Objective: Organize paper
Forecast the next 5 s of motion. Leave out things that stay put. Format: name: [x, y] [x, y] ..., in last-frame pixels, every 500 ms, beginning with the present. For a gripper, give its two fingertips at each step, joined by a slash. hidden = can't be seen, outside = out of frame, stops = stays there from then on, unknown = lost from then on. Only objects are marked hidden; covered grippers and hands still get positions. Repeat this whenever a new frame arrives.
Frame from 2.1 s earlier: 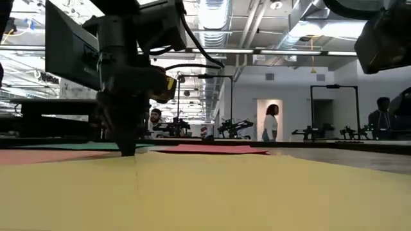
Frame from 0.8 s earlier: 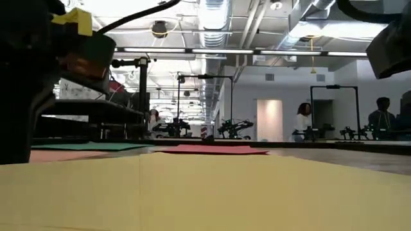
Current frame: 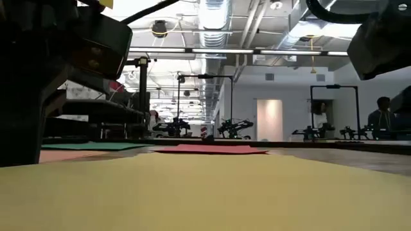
yellow paper stack: [205, 191] [208, 192] [210, 192] [213, 192] stops
left gripper: [18, 183]/[26, 179] [37, 184]/[45, 180] [62, 173]/[69, 170] [88, 163]/[93, 161] [108, 156]/[112, 154] [109, 160]/[112, 158] [124, 160]/[128, 159] [126, 160]/[129, 158] [123, 159]/[126, 158] outside [0, 186]/[0, 181]

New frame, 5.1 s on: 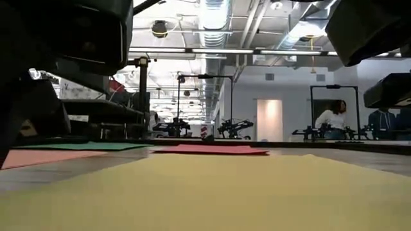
left gripper: [0, 186]/[0, 181] [0, 187]/[0, 182] [0, 187]/[0, 182] [102, 158]/[103, 154] [204, 129]/[207, 126] [258, 137]/[261, 135] [271, 155]/[274, 153] [271, 156]/[274, 154] [271, 156]/[274, 155] [272, 157]/[275, 155] [282, 142]/[286, 140]

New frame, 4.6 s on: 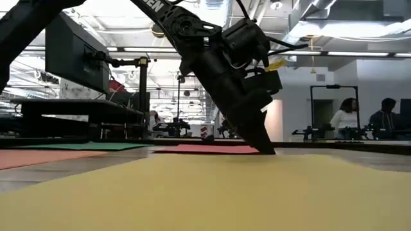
left gripper: [272, 157]/[275, 155] [285, 139]/[288, 136] [226, 90]/[230, 88] [175, 75]/[178, 72] [120, 146]/[124, 144] [129, 159]/[133, 158] [140, 160]/[143, 158] [143, 159]/[147, 158] [140, 160]/[144, 159] [98, 177]/[107, 173] [46, 198]/[60, 190]
right gripper: outside outside outside outside outside [398, 169]/[392, 167] [363, 165]/[358, 163] [343, 161]/[338, 159] [371, 167]/[367, 166] outside outside

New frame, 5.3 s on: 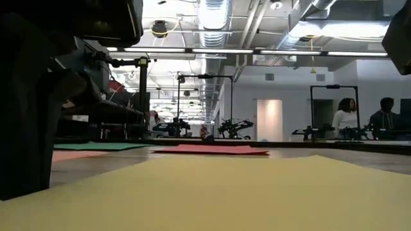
yellow paper stack: [219, 194] [220, 194] [220, 194] [221, 194] [221, 194] [221, 194] [219, 194] [211, 193] [204, 193] stops
left gripper: [14, 210]/[32, 200] [16, 212]/[35, 201] [18, 213]/[37, 203] [12, 214]/[32, 203] [7, 214]/[27, 203] [15, 160]/[29, 154] [20, 136]/[31, 133] [22, 136]/[33, 133] [22, 137]/[33, 134] [101, 110]/[108, 107] [196, 103]/[200, 101]

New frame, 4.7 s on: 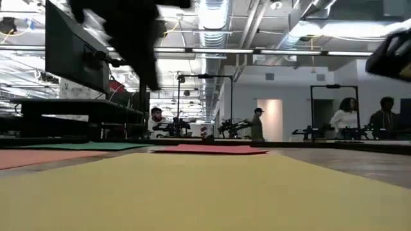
left gripper: [153, 91]/[158, 89] [224, 111]/[228, 108] [238, 125]/[241, 122] [239, 147]/[242, 145] [239, 154]/[243, 152] [239, 155]/[243, 153] [239, 155]/[243, 153] [239, 155]/[243, 153] [239, 155]/[243, 153] [239, 155]/[243, 153] [237, 145]/[240, 143]

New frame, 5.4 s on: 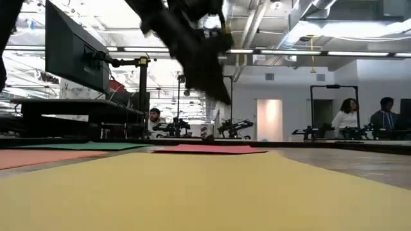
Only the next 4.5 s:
left gripper: [227, 106]/[231, 103] outside [119, 0]/[122, 0] [129, 39]/[131, 36] [128, 58]/[129, 55] [121, 81]/[122, 78] [104, 121]/[107, 118] stops
right gripper: outside outside outside [329, 34]/[331, 31] [321, 53]/[323, 50] [317, 64]/[318, 60] stops

